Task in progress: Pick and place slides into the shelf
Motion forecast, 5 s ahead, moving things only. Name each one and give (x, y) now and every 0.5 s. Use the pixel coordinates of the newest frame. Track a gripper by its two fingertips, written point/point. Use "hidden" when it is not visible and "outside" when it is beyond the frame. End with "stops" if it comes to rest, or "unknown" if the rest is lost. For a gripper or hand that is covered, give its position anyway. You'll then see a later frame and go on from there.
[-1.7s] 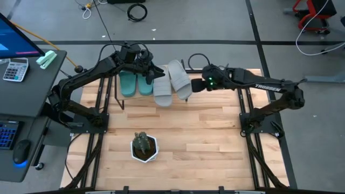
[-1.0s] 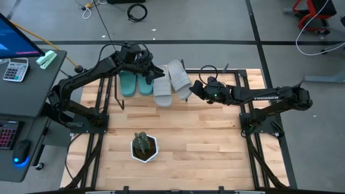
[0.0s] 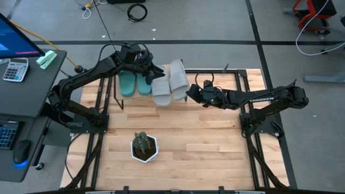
light gray slide: (179, 80) (177, 82) (175, 83) (173, 83) stops
light gray slide: (161, 86) (160, 87) (158, 88) (155, 88) stops
robot's left gripper: (163, 72)/(165, 75) (164, 72)/(165, 75) (164, 71)/(165, 74) (164, 71)/(165, 74) (164, 71)/(165, 74) (164, 71)/(165, 74) (166, 76)/(167, 80) (166, 79)/(167, 82) (165, 76)/(166, 78) (166, 78)/(167, 81) (167, 81)/(168, 83)
robot's right gripper: (186, 93)/(186, 93) (183, 95)/(183, 95) (183, 99)/(184, 99) (178, 98)/(178, 98) (179, 97)/(179, 97) (178, 98)/(181, 99) (180, 92)/(183, 94) (187, 92)/(189, 92) (187, 95)/(190, 94) (187, 101)/(189, 98) (187, 102)/(189, 99)

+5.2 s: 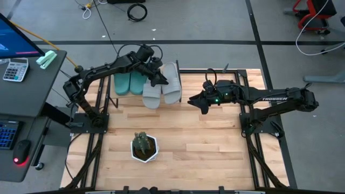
robot's left gripper: (168, 81)/(168, 84) (168, 82)/(168, 82) (170, 76)/(170, 76) (164, 78)/(164, 78) (165, 81)/(165, 81) (166, 83)/(166, 83) (169, 81)/(169, 81) (169, 82)/(169, 82) (169, 85)/(169, 85) (168, 82)/(168, 82) (166, 81)/(166, 81)

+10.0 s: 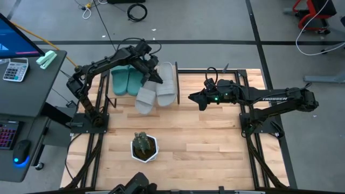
light gray slide: (166, 85) (167, 84) (169, 83) (170, 82) (170, 80) stops
robot's left gripper: (162, 82)/(162, 82) (166, 84)/(166, 84) (167, 83)/(167, 83) (169, 78)/(169, 79) (169, 74)/(170, 77) (167, 66)/(170, 70) (167, 66)/(170, 70) (166, 65)/(170, 70) (164, 61)/(168, 65) (161, 56)/(165, 60) (153, 51)/(157, 55)
robot's right gripper: (188, 97)/(189, 95) (188, 100)/(189, 98) (188, 100)/(189, 98) (188, 100)/(189, 98) (188, 102)/(189, 100) (188, 102)/(189, 100) (188, 102)/(189, 100) (188, 102)/(189, 100) (188, 102)/(189, 100) (186, 99)/(188, 97) (181, 87)/(182, 84)

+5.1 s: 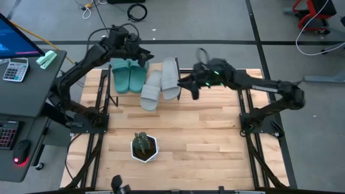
robot's left gripper: (151, 52)/(154, 56) (138, 58)/(142, 61) (141, 65)/(144, 69) (141, 67)/(144, 70) (134, 76)/(138, 79) (134, 83)/(136, 87) (132, 85)/(134, 89) (129, 85)/(130, 90) stops
robot's right gripper: (177, 85)/(178, 81) (176, 76)/(177, 74) (173, 81)/(173, 80) (174, 77)/(175, 77) (167, 71)/(168, 68) (160, 82)/(160, 78) (149, 84)/(149, 80) (151, 92)/(150, 89) (150, 89)/(150, 85) (152, 92)/(152, 88) (151, 91)/(151, 90)

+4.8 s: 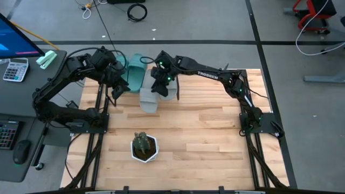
robot's right gripper: (152, 92)/(152, 89) (151, 90)/(151, 90) (151, 83)/(151, 83) (152, 86)/(152, 84) (152, 91)/(152, 86) (152, 92)/(152, 86) (154, 93)/(154, 87) (153, 86)/(154, 81) (152, 81)/(152, 76) (152, 78)/(153, 72) (149, 82)/(149, 75)

